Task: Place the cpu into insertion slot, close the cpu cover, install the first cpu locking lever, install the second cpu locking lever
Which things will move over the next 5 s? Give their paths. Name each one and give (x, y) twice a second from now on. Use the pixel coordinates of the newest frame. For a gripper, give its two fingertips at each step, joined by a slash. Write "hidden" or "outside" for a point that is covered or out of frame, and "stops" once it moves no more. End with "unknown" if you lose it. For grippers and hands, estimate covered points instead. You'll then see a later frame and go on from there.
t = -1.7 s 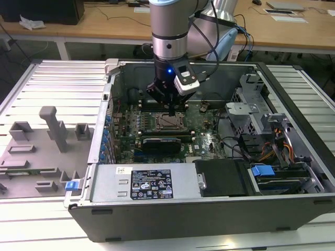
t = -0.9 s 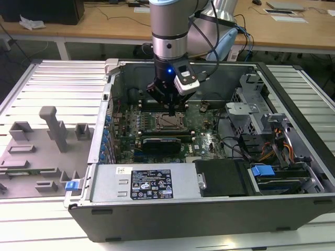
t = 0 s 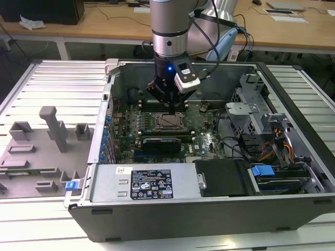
gripper: (172, 113)/(172, 113) (173, 115)/(172, 115) (173, 117)/(173, 117) (173, 121)/(173, 121) (172, 123)/(172, 123) (169, 123)/(168, 123) (166, 125)/(166, 125) (162, 126)/(162, 126) (161, 126)/(161, 126) (160, 127)/(160, 127) (160, 129)/(159, 129)

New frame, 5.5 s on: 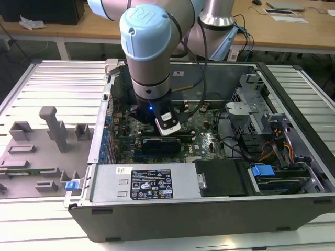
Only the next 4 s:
gripper: (157, 129)/(157, 129) (157, 129)/(156, 129) (156, 129)/(156, 129) (156, 129)/(155, 129) (156, 125)/(156, 125) (158, 126)/(158, 126) (169, 126)/(169, 126) (169, 121)/(169, 121) (170, 118)/(170, 118)

